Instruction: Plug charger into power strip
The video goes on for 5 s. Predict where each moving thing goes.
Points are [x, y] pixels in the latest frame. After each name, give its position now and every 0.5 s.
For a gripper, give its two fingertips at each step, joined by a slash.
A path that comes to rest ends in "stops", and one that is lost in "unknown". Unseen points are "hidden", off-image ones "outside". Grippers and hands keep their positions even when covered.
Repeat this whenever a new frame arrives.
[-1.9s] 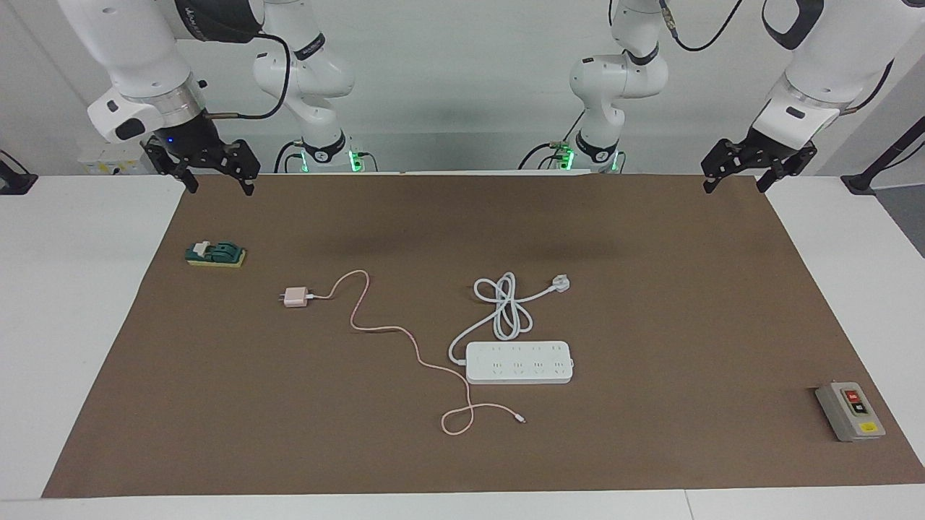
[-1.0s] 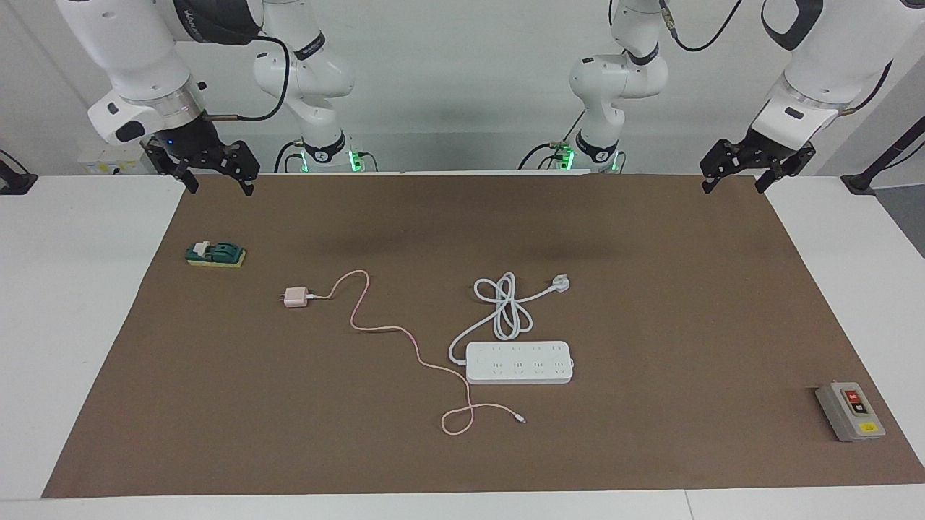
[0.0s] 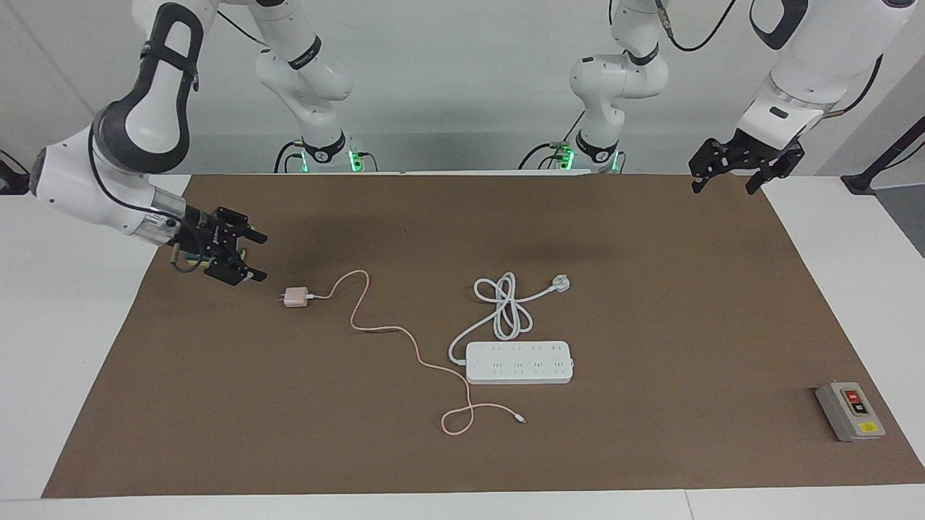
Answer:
pink charger: [296, 296] [296, 296] [296, 296] [296, 296] [296, 296] [296, 295] [292, 291] [326, 272] [410, 268] [493, 263] [521, 257]
robot's left gripper: [699, 188]/[749, 189] [702, 189]/[751, 190] [700, 201]/[750, 201] [680, 232]/[728, 233] [665, 240]/[713, 240] [658, 242]/[706, 243] [658, 244]/[706, 246] [649, 246]/[691, 244] [637, 240]/[667, 255] [611, 249]/[626, 268] [600, 265]/[605, 286]
robot's right gripper: [266, 242]/[265, 277] [292, 273]/[289, 309] [294, 277]/[294, 310] [294, 282]/[294, 314] [296, 283]/[297, 313] [299, 290]/[300, 305] [297, 285]/[298, 303] [329, 265]/[331, 286] [411, 258]/[412, 281] [496, 256]/[497, 278] [521, 251]/[524, 272]

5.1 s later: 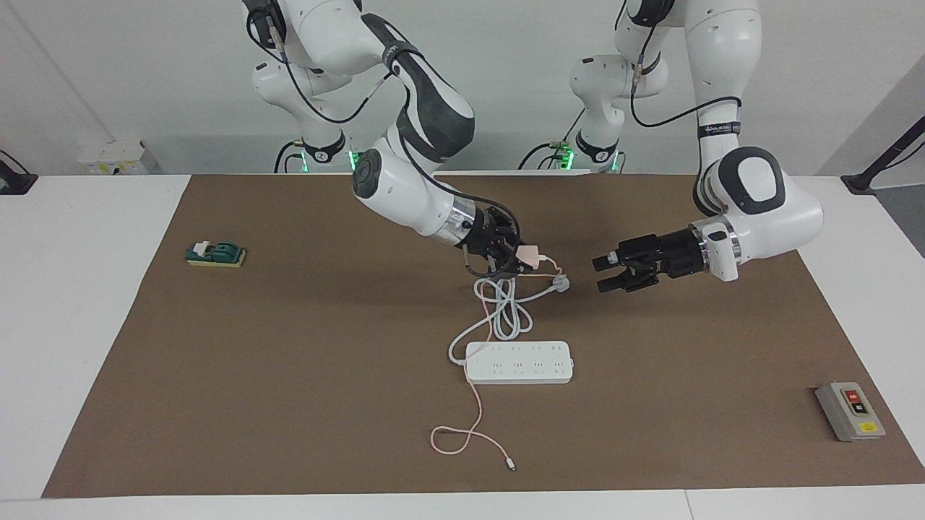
pink charger: [528, 256] [532, 253] [533, 253] [533, 254] [533, 254] [533, 254] [533, 255] [536, 256] [541, 258] [562, 263] [588, 273]
robot's left gripper: [597, 266]/[601, 287] [569, 263]/[570, 287] [553, 251]/[553, 278] [541, 244]/[539, 270] [537, 237]/[533, 262] [534, 237]/[530, 261] [532, 241]/[529, 259] [530, 245]/[528, 255] [531, 246]/[529, 254] [561, 252]/[560, 262] [591, 260]/[595, 270]
robot's right gripper: [524, 249]/[528, 269] [529, 246]/[533, 266] [529, 246]/[533, 267] [528, 247]/[533, 267] [528, 247]/[532, 267] [528, 247]/[532, 267] [528, 247]/[532, 268] [528, 248]/[532, 268] [529, 247]/[533, 267] [506, 250]/[509, 290] [439, 265]/[433, 309]

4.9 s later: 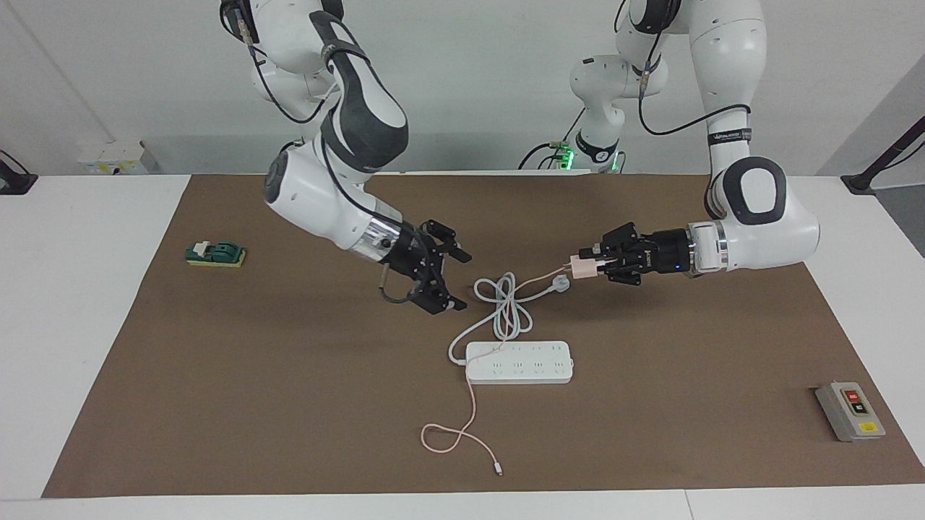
pink charger: [584, 267] [597, 286] [599, 304] [596, 319] [588, 329] [584, 333] [577, 333] [570, 335] [566, 342] stops
robot's left gripper: [582, 257]/[584, 267] [606, 275]/[613, 285] [593, 294]/[603, 305] [601, 312]/[611, 322] [584, 325]/[594, 335] [586, 328]/[594, 337] [579, 327]/[586, 336] [573, 328]/[580, 337] [571, 339]/[578, 348] stops
robot's right gripper: [466, 262]/[462, 305] [388, 255]/[390, 294] [304, 239]/[333, 257] [233, 204]/[285, 204] [224, 175]/[277, 175] stops

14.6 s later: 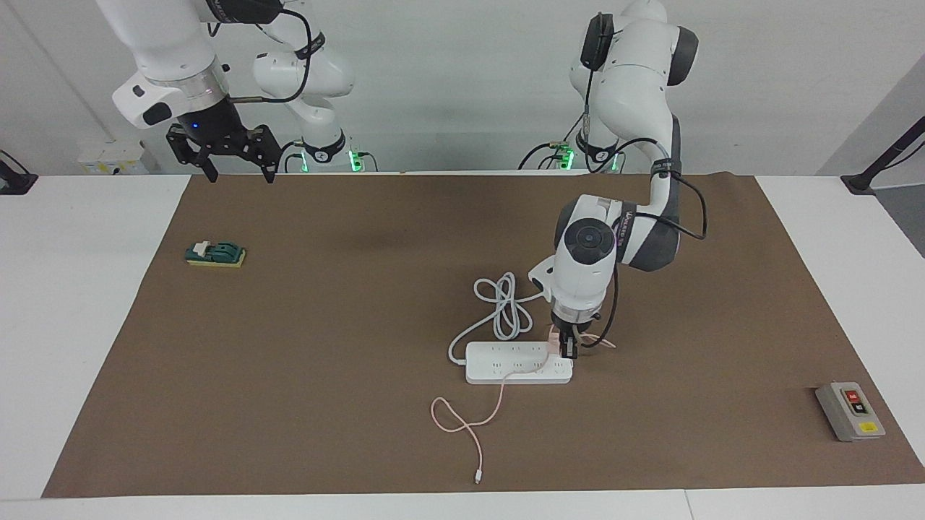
robot's left gripper: [564, 340]/[564, 352] [564, 340]/[565, 351] [564, 340]/[565, 351] [564, 339]/[566, 351] [564, 340]/[566, 352] [564, 340]/[566, 352] [564, 340]/[566, 352] [564, 340]/[566, 352] [546, 337]/[553, 372] [562, 325]/[575, 363] [580, 289]/[607, 327]

